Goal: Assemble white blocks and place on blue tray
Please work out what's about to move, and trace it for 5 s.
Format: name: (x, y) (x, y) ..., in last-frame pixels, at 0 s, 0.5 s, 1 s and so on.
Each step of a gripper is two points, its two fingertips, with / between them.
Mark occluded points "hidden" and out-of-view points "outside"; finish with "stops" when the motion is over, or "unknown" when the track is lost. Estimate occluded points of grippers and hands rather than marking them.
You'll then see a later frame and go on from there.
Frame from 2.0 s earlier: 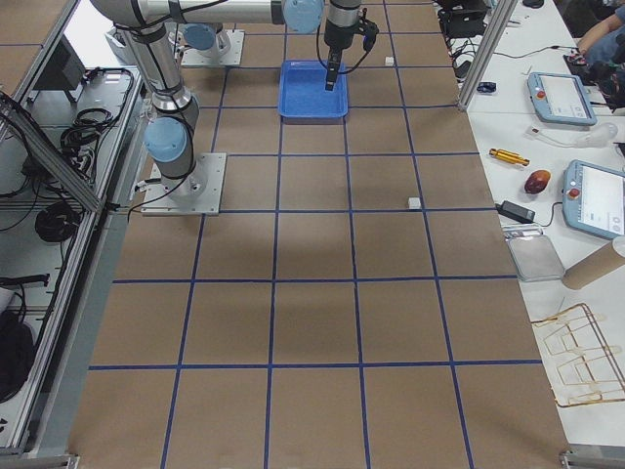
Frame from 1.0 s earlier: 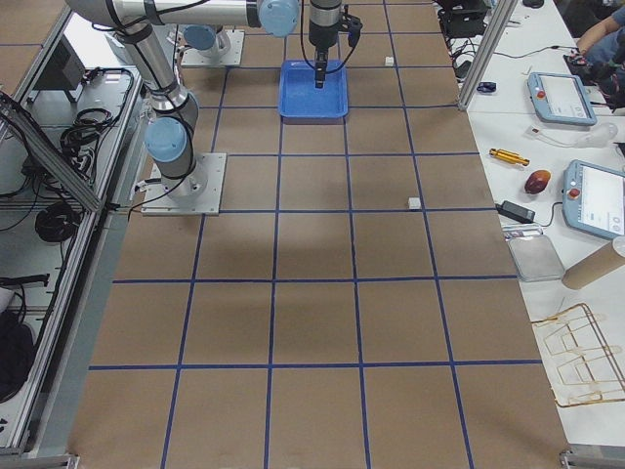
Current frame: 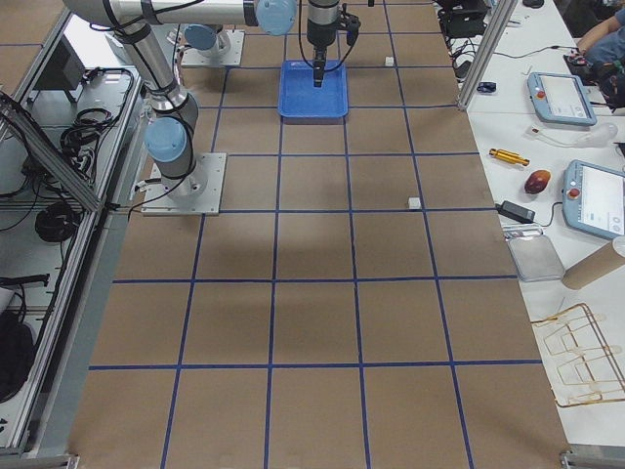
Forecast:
white block: (390, 62) (390, 62) hidden hidden hidden hidden (384, 55) (356, 57) (338, 68) (323, 78) (320, 82)
robot's left gripper: (373, 1)/(374, 13) (380, 27)/(382, 39) (382, 49)/(384, 61) (387, 52)/(390, 64) (390, 55)/(392, 66) (390, 60)/(391, 65) (386, 54)/(387, 59) (360, 56)/(360, 61) (333, 61)/(334, 66) (324, 77)/(324, 82) (318, 83)/(318, 88)
robot's right gripper: (320, 67)/(318, 87) (321, 68)/(320, 88) (331, 84)/(337, 105) (356, 121)/(372, 142) (368, 145)/(392, 161) (384, 170)/(412, 180) (395, 184)/(424, 190) (403, 195)/(431, 199) (406, 201)/(434, 202) (400, 206)/(427, 207) (399, 208)/(425, 209)

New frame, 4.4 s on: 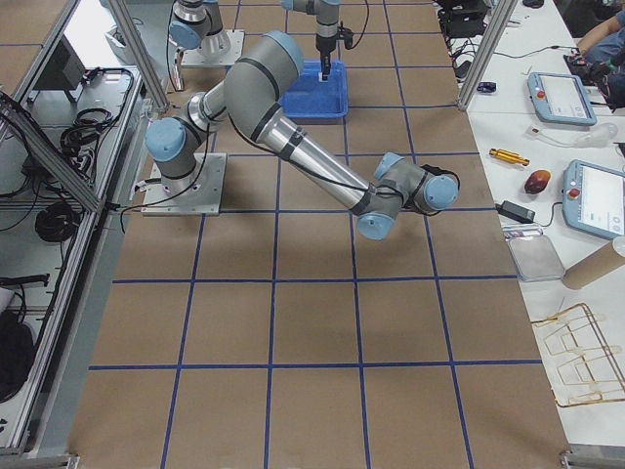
white block: (323, 77) (320, 81) (317, 85) (314, 89) (314, 89) (314, 90) hidden hidden hidden hidden hidden
robot's left gripper: (325, 75)/(326, 80) (319, 82)/(319, 88) (316, 85)/(316, 90) (316, 87)/(316, 93) (316, 83)/(317, 95) (323, 74)/(325, 87) (320, 74)/(321, 85) (317, 76)/(318, 85) (317, 81)/(318, 82) (312, 85)/(312, 85) (313, 86)/(313, 86)
robot's right gripper: (401, 206)/(428, 206) (399, 208)/(425, 209) (399, 208)/(424, 209) (398, 208)/(423, 209) (399, 207)/(421, 208) (403, 206)/(416, 207) (408, 193)/(418, 193) (399, 154)/(409, 155) (386, 123)/(396, 124) (372, 109)/(382, 110) (346, 107)/(356, 108)

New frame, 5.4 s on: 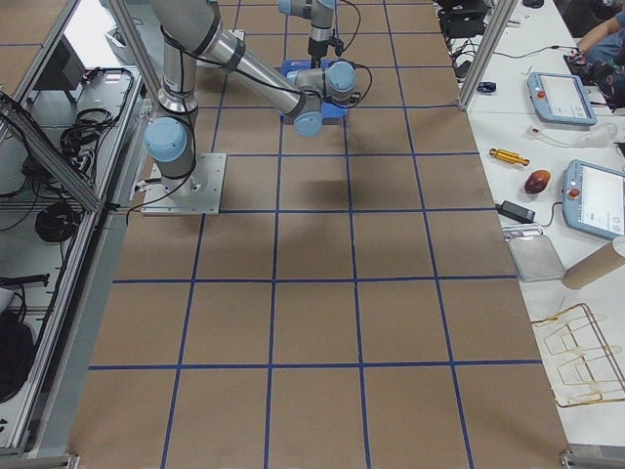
robot's right gripper: (333, 101)/(342, 101) (323, 95)/(332, 95) (317, 95)/(326, 96) (312, 97)/(320, 98) (310, 99)/(319, 100) (312, 101)/(321, 102) (311, 100)/(320, 101) (311, 101)/(320, 101) (308, 99)/(323, 101) (306, 97)/(324, 100) (307, 92)/(327, 96)

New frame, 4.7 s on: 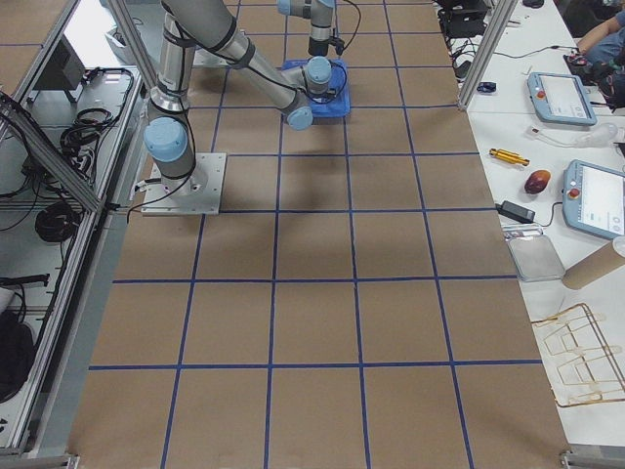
robot's right gripper: (307, 97)/(325, 99) (308, 89)/(329, 93) (318, 86)/(339, 94) (329, 83)/(346, 97) (340, 79)/(354, 98) (343, 69)/(352, 90) (337, 67)/(339, 90) (335, 79)/(334, 100) (332, 75)/(329, 95) (329, 74)/(325, 93) (327, 71)/(323, 90)

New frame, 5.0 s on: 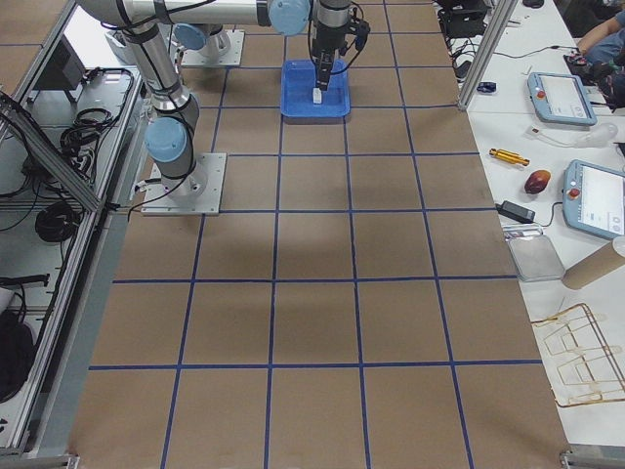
robot's left gripper: (319, 89)/(319, 89) (318, 89)/(318, 89) (317, 90)/(317, 90) (317, 90)/(317, 90) (318, 87)/(318, 87) (322, 73)/(322, 73) (330, 31)/(330, 31) outside outside outside outside

